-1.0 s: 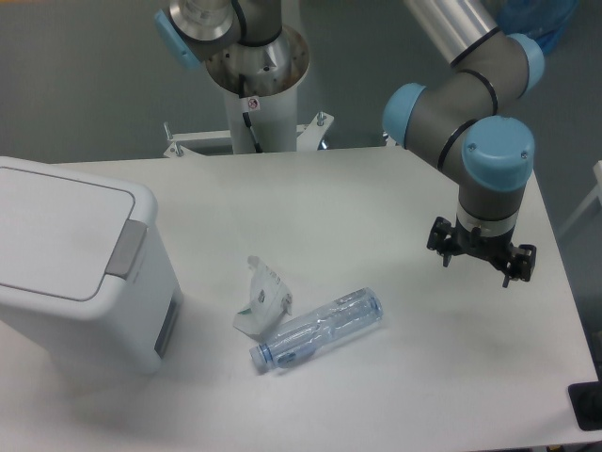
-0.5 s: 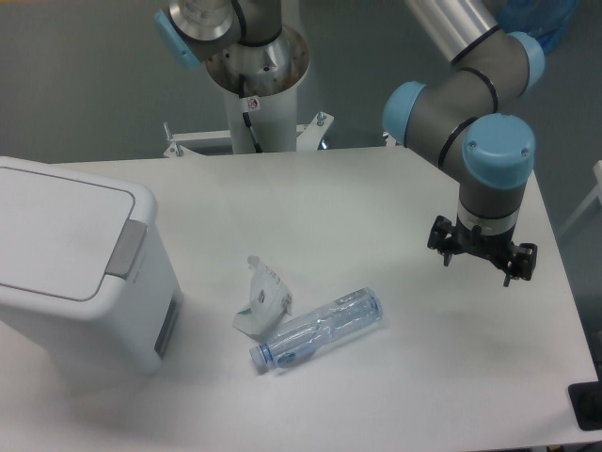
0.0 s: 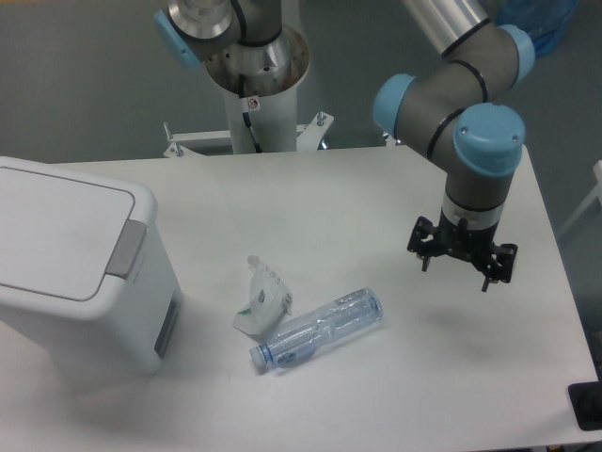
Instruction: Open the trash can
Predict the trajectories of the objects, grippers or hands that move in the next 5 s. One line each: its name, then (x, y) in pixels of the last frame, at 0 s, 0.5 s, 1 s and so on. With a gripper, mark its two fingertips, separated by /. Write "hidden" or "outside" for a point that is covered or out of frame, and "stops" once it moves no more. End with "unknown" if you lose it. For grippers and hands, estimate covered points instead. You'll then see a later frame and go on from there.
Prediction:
gripper: (479, 287)/(425, 267) (429, 304)/(371, 296) (355, 302)/(292, 297) (269, 282)/(198, 269) (208, 274)/(135, 256) (206, 272)/(136, 254) (206, 273)/(137, 255) (206, 273)/(137, 255) (239, 273)/(169, 257) (403, 271)/(344, 267) (510, 273)/(451, 263)

